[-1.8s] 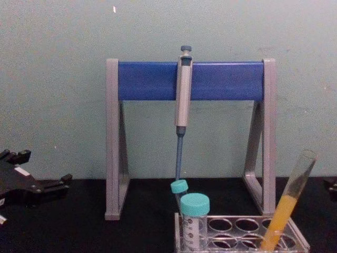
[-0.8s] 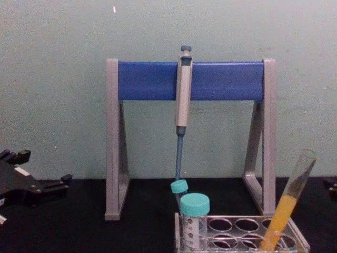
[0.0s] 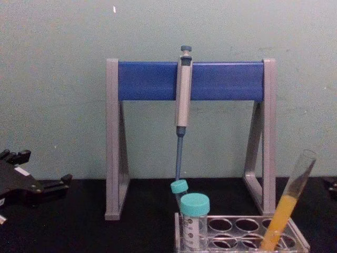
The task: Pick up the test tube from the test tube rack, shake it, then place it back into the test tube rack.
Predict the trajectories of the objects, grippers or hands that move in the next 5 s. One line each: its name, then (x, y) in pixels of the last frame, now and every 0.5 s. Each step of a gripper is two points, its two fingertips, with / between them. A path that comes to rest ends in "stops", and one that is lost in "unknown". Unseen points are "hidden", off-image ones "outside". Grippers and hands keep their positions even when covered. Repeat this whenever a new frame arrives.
robot's right gripper: (327, 181)/outside (329, 182)/outside outside outside (311, 217)/outside (277, 207)/(311, 181) (264, 200)/(298, 178) (260, 198)/(293, 177) (259, 197)/(292, 177) (266, 192)/(285, 180) (273, 189)/(281, 184)

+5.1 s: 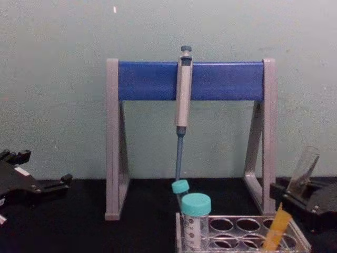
glass test tube with orange liquid: (289, 203) (288, 193) (291, 170) (299, 149) (299, 144) (299, 147) (297, 142) (295, 137) (293, 132) (270, 137) (247, 142)
robot's right gripper: (273, 188)/(281, 183) (271, 177)/(279, 172) (274, 154)/(282, 149) (281, 134)/(289, 129) (281, 129)/(289, 124) (281, 131)/(289, 127) (251, 136)/(259, 131) (232, 127)/(241, 122) (276, 115)/(284, 111) (265, 132)/(273, 127) (231, 127)/(239, 122)

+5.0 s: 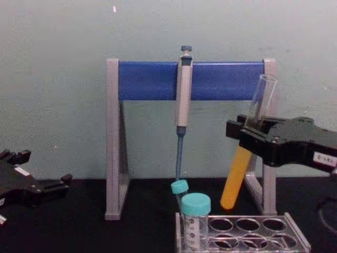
glass test tube with orange liquid: (247, 142) (286, 132) (294, 148) (258, 146) (271, 134) (279, 138) (278, 138) (262, 150) (261, 159) (259, 166) (257, 174)
robot's right gripper: (231, 127)/(239, 122) (271, 117)/(278, 113) (277, 132)/(285, 127) (231, 130)/(240, 125) (255, 119)/(264, 115) (263, 122)/(271, 118) (262, 122)/(270, 118) (247, 134)/(255, 130) (244, 143)/(252, 138) (242, 151)/(250, 146) (241, 158)/(249, 154)

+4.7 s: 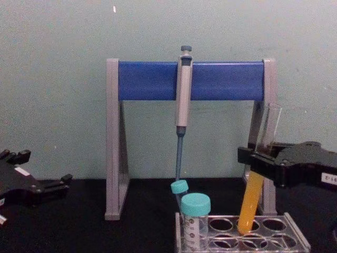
glass test tube with orange liquid: (259, 169) (256, 178) (254, 187) (252, 194) (250, 198) (250, 200) (251, 201) (253, 204) (253, 207) (254, 208) (256, 208)
robot's right gripper: (242, 153)/(250, 149) (241, 162)/(248, 157) (241, 172)/(248, 167) (235, 179)/(243, 174) (234, 182)/(241, 177) (234, 184)/(242, 179) (235, 185)/(243, 180) (230, 187)/(245, 178) (223, 192)/(252, 173) (224, 193)/(256, 172) (241, 197)/(274, 174)

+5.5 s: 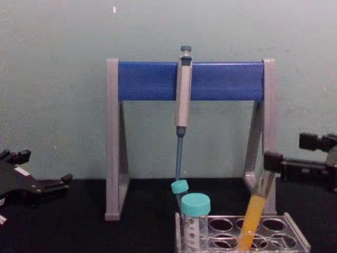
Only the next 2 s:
robot's right gripper: (267, 162)/(302, 141) (283, 124)/(321, 111) (297, 136)/outside (303, 163)/outside (305, 173)/outside

